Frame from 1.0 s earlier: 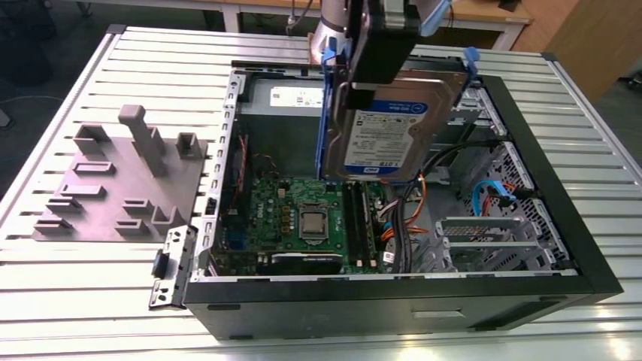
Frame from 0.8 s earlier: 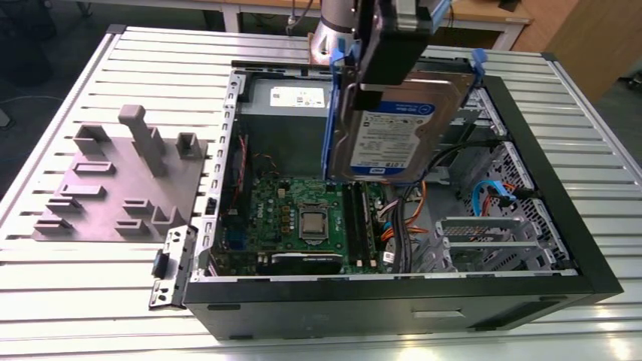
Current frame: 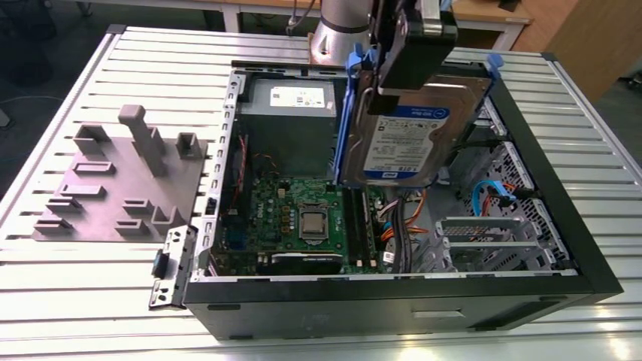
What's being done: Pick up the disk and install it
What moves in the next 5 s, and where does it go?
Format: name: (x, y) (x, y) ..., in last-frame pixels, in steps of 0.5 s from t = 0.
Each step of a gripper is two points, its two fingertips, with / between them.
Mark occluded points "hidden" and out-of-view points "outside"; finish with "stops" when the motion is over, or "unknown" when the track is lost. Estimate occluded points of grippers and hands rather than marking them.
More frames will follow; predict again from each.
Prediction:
hard disk in blue caddy: (410, 127) (414, 132) (419, 136) (423, 141) (427, 146) (434, 150) (443, 154) (452, 158) (455, 159) stops
gripper: (378, 88)/(382, 109) (381, 91)/(385, 112) (385, 95)/(389, 117) (390, 101)/(394, 123) (394, 108)/(399, 130) (398, 114)/(403, 138) (409, 119)/(415, 143) (421, 122)/(428, 145) (428, 123)/(435, 147) stops

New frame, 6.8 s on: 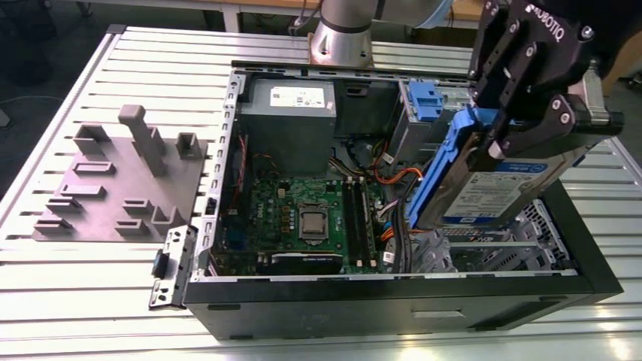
hard disk in blue caddy: (496, 175) (501, 177) (507, 179) (512, 181) (516, 182) (518, 184) (520, 185) (522, 187) stops
gripper: (472, 139)/(482, 163) (483, 140)/(493, 164) (492, 142)/(503, 166) (496, 144)/(507, 168) (503, 146)/(514, 170) (510, 148)/(521, 172) (514, 150)/(526, 174) (516, 152)/(527, 176) (514, 154)/(526, 177) stops

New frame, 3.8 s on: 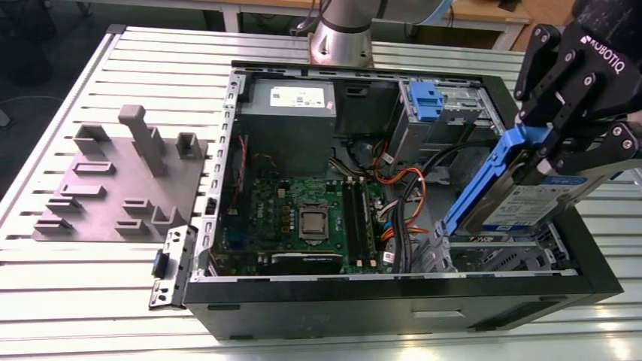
hard disk in blue caddy: (523, 188) (523, 189) (523, 190) (522, 191) (520, 193) (519, 194) (517, 196) (509, 206) (500, 218) (490, 230) (483, 238)
gripper: (515, 153)/(527, 177) (514, 155)/(525, 178) (512, 157)/(524, 180) (511, 158)/(523, 182) (510, 160)/(522, 184) (509, 163)/(520, 186) (507, 166)/(518, 189) (506, 168)/(516, 191) stops

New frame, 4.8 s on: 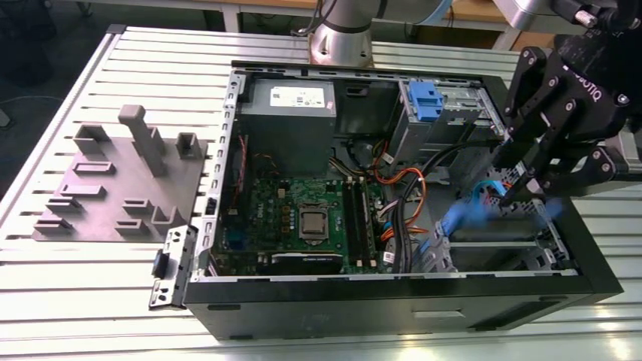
hard disk in blue caddy: (485, 237) (481, 241) (478, 244) (475, 248) stops
gripper: (505, 167)/(516, 192) (502, 167)/(515, 197) (498, 173)/(510, 202) (493, 179)/(505, 207) (492, 193)/(496, 203) (490, 203)/(490, 203) (486, 208)/(486, 208) (482, 212)/(482, 213) (480, 214)/(480, 215) (479, 216)/(479, 216) (476, 219)/(476, 219)

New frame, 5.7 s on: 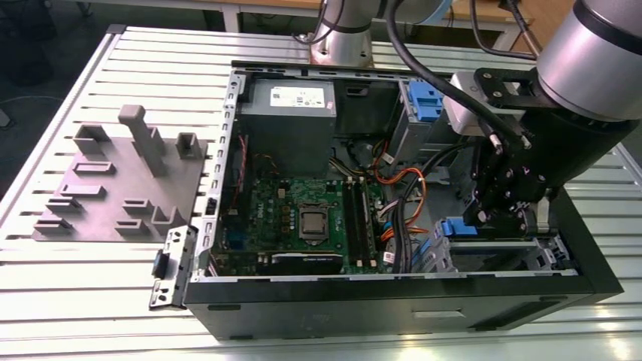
gripper: (475, 220)/(475, 220) (475, 220)/(475, 220) (477, 220)/(477, 220) (485, 220)/(485, 220) (488, 219)/(488, 219) (490, 216)/(490, 217) (491, 216)/(491, 216) (498, 216)/(498, 216) (508, 216)/(508, 216) (520, 216)/(520, 216) (529, 215)/(529, 215)

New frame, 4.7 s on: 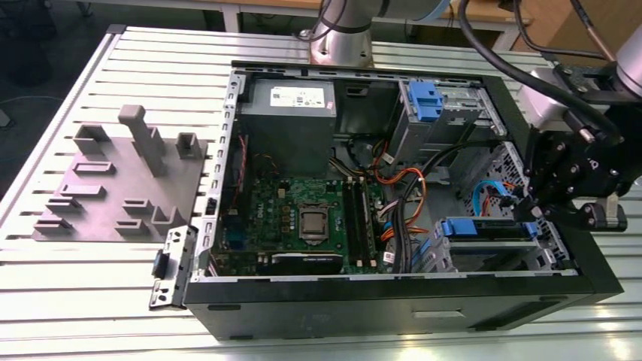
gripper: (524, 215)/(525, 216) (529, 213)/(529, 213) (527, 204)/(527, 204) (528, 197)/(528, 198) (527, 188)/(527, 188) (525, 182)/(525, 183) (524, 182)/(525, 182) (524, 182)/(525, 183) (521, 180)/(523, 185) (517, 179)/(522, 189) (515, 180)/(520, 191)

